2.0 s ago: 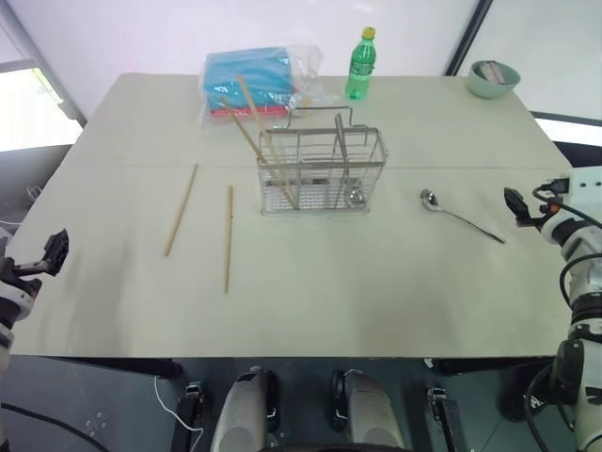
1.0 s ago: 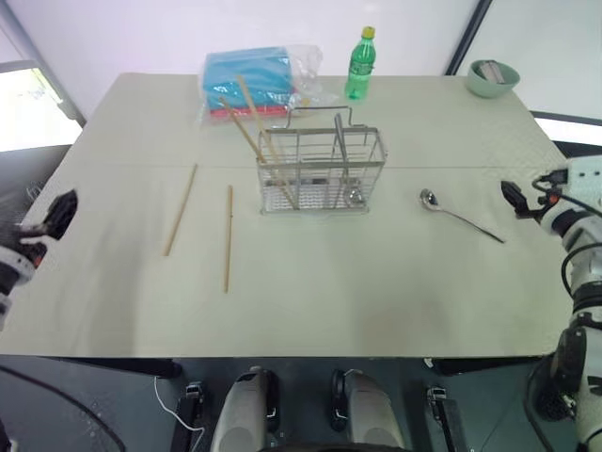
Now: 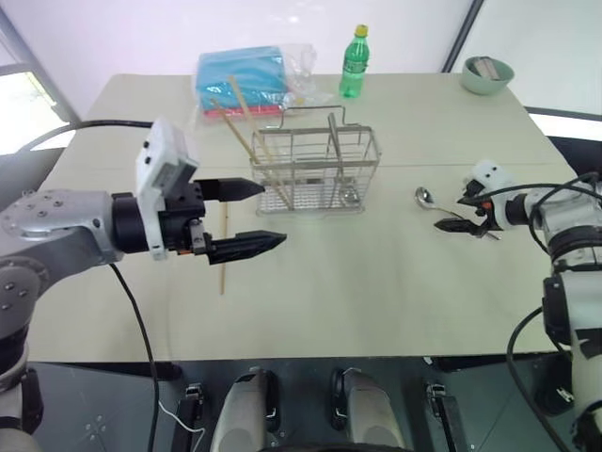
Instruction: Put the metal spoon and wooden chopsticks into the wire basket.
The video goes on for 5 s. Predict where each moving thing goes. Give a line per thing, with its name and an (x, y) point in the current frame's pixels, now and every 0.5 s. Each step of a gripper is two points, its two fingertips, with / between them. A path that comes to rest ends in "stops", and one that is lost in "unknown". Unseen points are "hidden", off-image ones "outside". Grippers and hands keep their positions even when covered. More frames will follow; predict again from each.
metal spoon: (458, 215) (452, 216) (442, 134) (417, 19) (374, 110) (338, 155) (354, 155) (364, 156) stops
wooden chopstick: (176, 212) (176, 212) (176, 212) (176, 212) (176, 212) (176, 212) (176, 212) (182, 210) (182, 210) (179, 209) (151, 72)
left gripper: (265, 188)/(287, 236) (261, 180)/(285, 227) (240, 137)/(271, 182) (231, 105)/(264, 145) (231, 99)/(266, 140) (230, 100)/(265, 142) (90, 66)/(140, 74) (150, 202)/(163, 202) (188, 190)/(206, 189) (182, 192)/(188, 192) (138, 43)/(145, 41)
right gripper: (457, 202)/(434, 224) (442, 207)/(438, 211) (446, 126)/(444, 130) (433, 0)/(431, 3) (379, 95)/(377, 99) (368, 127)/(347, 143) (439, 59)/(438, 81) (393, 167)/(399, 203) (389, 168)/(393, 204) stops

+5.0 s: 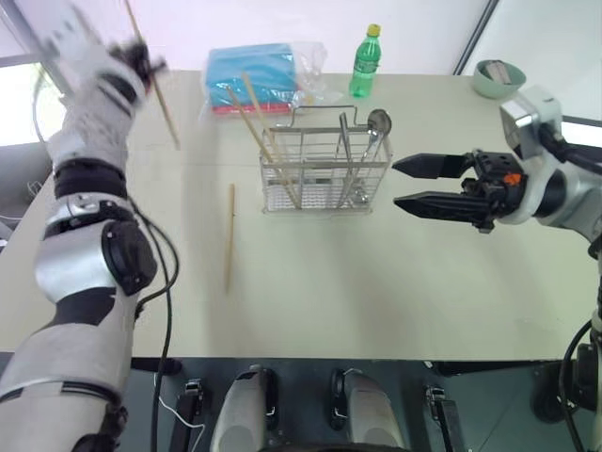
wooden chopstick: (151, 72) (227, 6) (277, 83) (288, 126) (292, 126) stops
wooden chopstick: (229, 238) (229, 238) (229, 238) (229, 238) (233, 237) (233, 237) (227, 234) (210, 194) (241, 57) (280, 88) (293, 130)
left gripper: (138, 43)/(145, 41) outside (275, 35)/(281, 33) (260, 24)/(308, 18) (179, 122)/(215, 124) (222, 197)/(243, 199) (225, 202)/(238, 203) (202, 190)/(209, 191) outside (261, 13)/(279, 13) (268, 36)/(305, 36)
right gripper: (392, 166)/(393, 201) (396, 165)/(395, 196) (412, 154)/(408, 185) (413, 147)/(408, 174) (409, 144)/(404, 172) (402, 150)/(397, 178) (402, 152)/(397, 181) (406, 153)/(401, 182) (413, 144)/(409, 172) (419, 142)/(412, 169) (423, 142)/(415, 169)

